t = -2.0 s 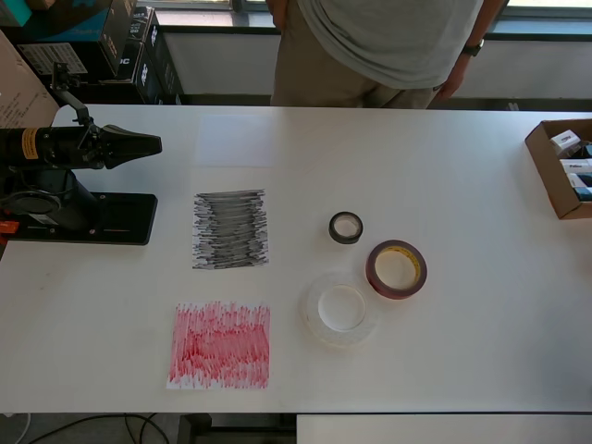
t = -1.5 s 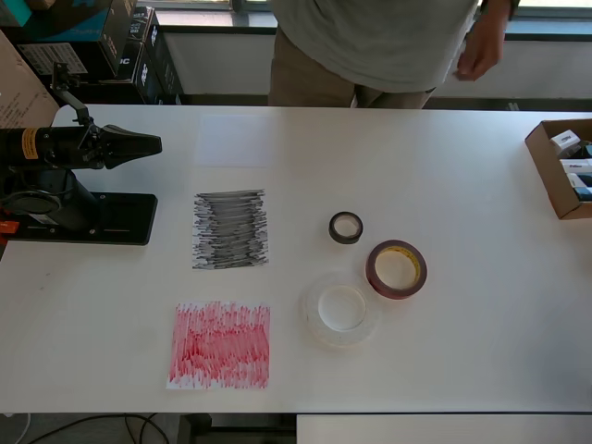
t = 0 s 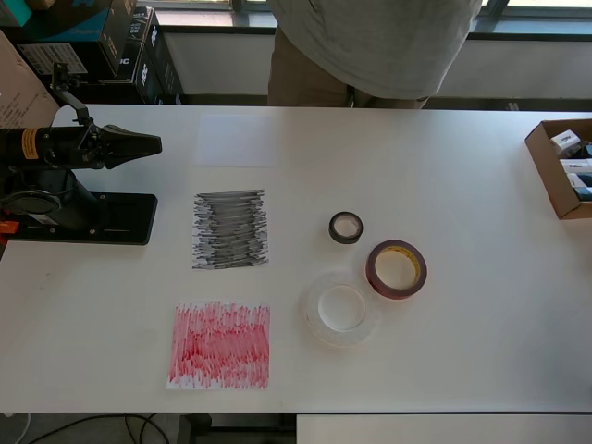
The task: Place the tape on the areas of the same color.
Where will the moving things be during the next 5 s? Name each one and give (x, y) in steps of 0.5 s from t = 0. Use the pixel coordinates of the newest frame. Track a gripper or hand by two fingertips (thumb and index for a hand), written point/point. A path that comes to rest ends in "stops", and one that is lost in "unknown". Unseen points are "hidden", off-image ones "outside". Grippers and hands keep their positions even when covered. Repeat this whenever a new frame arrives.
human hand on the right: outside outside outside outside (422, 108)/(431, 114) (440, 122)/(439, 130) stops
robot's right gripper: (159, 144)/(159, 144) (159, 145)/(159, 145) (150, 104)/(150, 104) (200, 43)/(200, 43) (284, 73)/(284, 73) (298, 121)/(298, 121) (310, 172)/(310, 172) (357, 204)/(357, 204) (347, 226)/(347, 226) stops

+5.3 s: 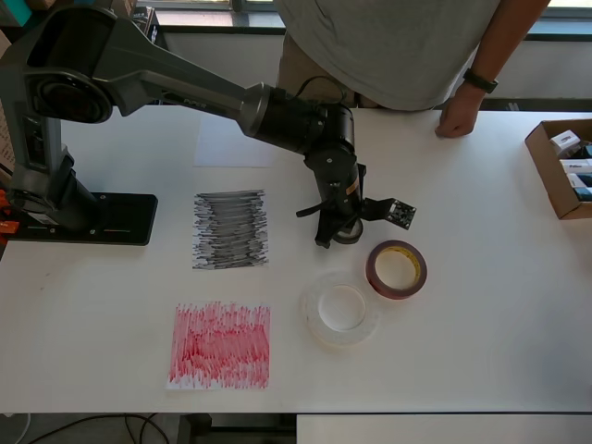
small black tape roll: (346, 228) (346, 228) (346, 228) (345, 228) (342, 225) (322, 211) (279, 205) (249, 210) (240, 205) (229, 205) (233, 213)
robot's right gripper: (348, 224)/(347, 226) (347, 224)/(343, 235) (346, 230)/(342, 241) (343, 233)/(339, 244) (342, 236)/(341, 239) (331, 219)/(331, 222) (277, 216)/(279, 219) (249, 222)/(251, 224) (246, 212)/(248, 215) (229, 211)/(230, 214) (235, 221)/(236, 224)

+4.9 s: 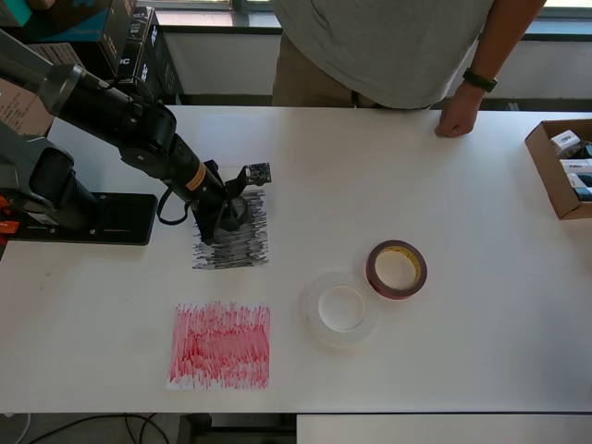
small black tape roll: (233, 212) (231, 218) (229, 223) stops
robot's right gripper: (234, 219)/(234, 223) (232, 223)/(232, 226) (227, 231)/(227, 234) (228, 231)/(228, 234) (230, 230)/(231, 239) (246, 223)/(247, 236) (272, 216)/(273, 231) (336, 216)/(333, 233) (357, 260)/(352, 279) (361, 266)/(359, 283) (356, 272)/(358, 289)

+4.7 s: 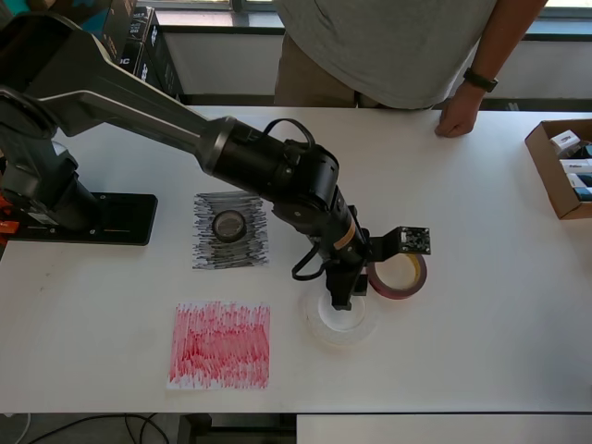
white tape roll: (341, 309) (341, 309) (341, 309) (341, 309) (341, 309) (341, 309) (341, 309) (341, 309) (342, 307) (344, 303) (325, 230)
human hand on the left: outside outside outside outside outside outside outside outside outside (366, 87)/(359, 95) (397, 70)/(392, 88)
human hand on the right: (439, 122)/(438, 130) (439, 122)/(438, 130) (439, 122)/(438, 130) (439, 122)/(438, 130) (439, 122)/(438, 130) (439, 122)/(438, 130) (439, 122)/(438, 130) (439, 121)/(438, 130) (453, 118)/(447, 123) (489, 113)/(470, 107) (497, 114)/(478, 109)
robot's right gripper: (361, 268)/(361, 286) (352, 275)/(354, 292) (352, 257)/(352, 273) (348, 260)/(349, 275) (348, 260)/(349, 275) (347, 269)/(347, 285) (348, 265)/(347, 281) (347, 267)/(347, 282) (344, 267)/(344, 282) (349, 268)/(349, 276) (353, 225)/(354, 234)

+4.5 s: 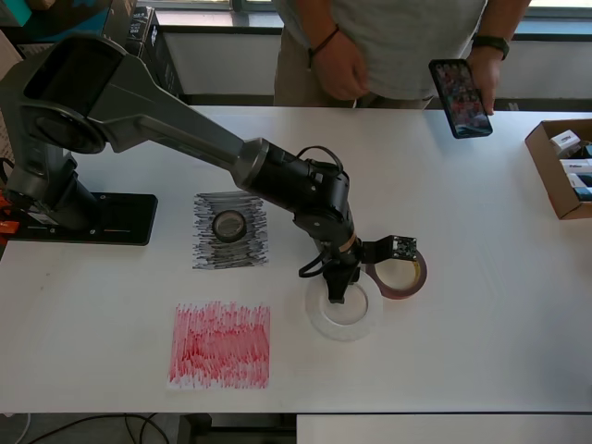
white tape roll: (344, 303) (325, 230) (306, 156) (278, 121) (257, 121) (250, 127) (247, 132) (244, 137) stops
human hand on the left: (366, 87)/(359, 95) (397, 70)/(392, 88) (427, 53)/(424, 81) outside outside outside outside outside outside outside outside
human hand on the right: (489, 113)/(470, 107) (497, 114)/(478, 109) (506, 116)/(487, 110) (488, 55)/(487, 54) outside outside outside outside outside outside (430, 9)/(437, 12)
robot's right gripper: (349, 268)/(349, 276) (353, 225)/(354, 234) (310, 120)/(313, 126) (257, 96)/(262, 99) (238, 111)/(243, 113) (224, 121)/(230, 123) (217, 125)/(224, 127) (220, 130)/(226, 131) (216, 125)/(222, 126) stops

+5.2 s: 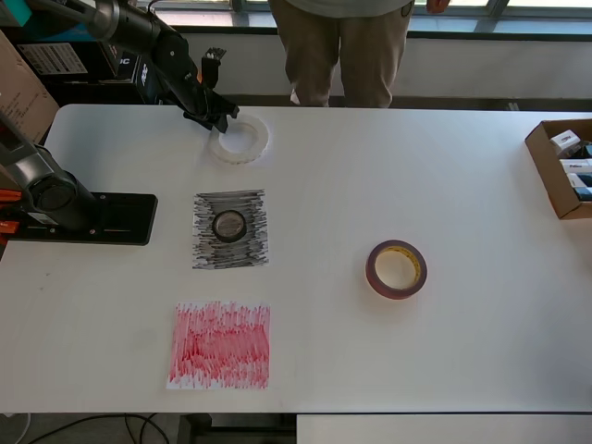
human hand on the right: (430, 9)/(437, 12) outside outside outside outside outside outside outside (549, 59)/(553, 66) outside (447, 36)/(438, 39)
robot's right gripper: (214, 125)/(223, 127) (218, 94)/(226, 97) (275, 77)/(279, 84) (329, 152)/(331, 163) (370, 192)/(370, 204) (401, 224)/(399, 237) (403, 257)/(399, 269) (423, 269)/(419, 281) (397, 275)/(393, 286) (392, 274)/(386, 284) (394, 269)/(387, 284)

